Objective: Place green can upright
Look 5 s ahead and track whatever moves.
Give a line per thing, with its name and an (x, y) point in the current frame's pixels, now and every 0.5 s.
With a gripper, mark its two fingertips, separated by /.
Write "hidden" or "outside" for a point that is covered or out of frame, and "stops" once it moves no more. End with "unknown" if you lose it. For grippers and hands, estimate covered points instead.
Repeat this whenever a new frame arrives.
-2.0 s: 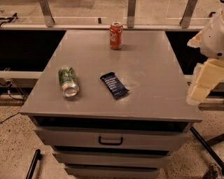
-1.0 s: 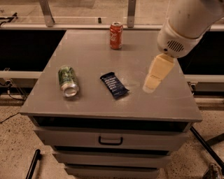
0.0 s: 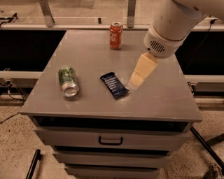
green can: (69, 81) (69, 81) (69, 81) (69, 81) (69, 81) (69, 81) (69, 81) (69, 81) (69, 81) (73, 79) (77, 73)
robot gripper: (132, 88)/(151, 43) (115, 80)/(143, 43) (99, 73)/(135, 44) (84, 65)/(127, 45) (72, 58)/(120, 48) (63, 60)/(111, 52) (55, 69)/(103, 60) (49, 75)/(97, 65) (57, 83)/(87, 74) (63, 80)/(85, 74) (67, 74)/(88, 68)

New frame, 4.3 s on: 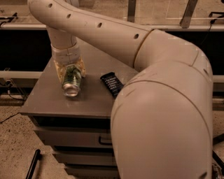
green can: (72, 81) (76, 75) (76, 68) (80, 64) (98, 67) (109, 74) (114, 73) (125, 73) (140, 78) (141, 71) (141, 64)
robot gripper: (62, 82)/(84, 76) (66, 76)/(87, 70) (65, 70)/(86, 63) (69, 65)/(91, 58) (86, 65)/(109, 57) (96, 71)/(118, 61) (101, 69)/(122, 60) (111, 69)/(128, 59) (125, 72)/(135, 62) (127, 64)/(135, 56) (129, 56)/(136, 49)

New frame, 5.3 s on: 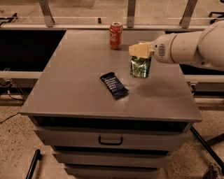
green can: (141, 60) (138, 59) (136, 58) (136, 58) (138, 55) (138, 54) (136, 56) (136, 61) (139, 64) (140, 65) (144, 66)
robot gripper: (130, 51)/(137, 45) (126, 51)/(133, 44) (125, 51)/(131, 43) (124, 51)/(130, 42) (127, 51)/(131, 37) (127, 53)/(130, 36) (125, 56)/(127, 38) (126, 62)/(128, 44) (129, 65)/(132, 47) (131, 67)/(133, 47) (134, 77)/(138, 40)

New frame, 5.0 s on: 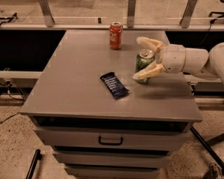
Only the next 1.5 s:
robot gripper: (134, 77)/(138, 40) (139, 82)/(145, 34) (150, 81)/(156, 32) (159, 79)/(165, 31)

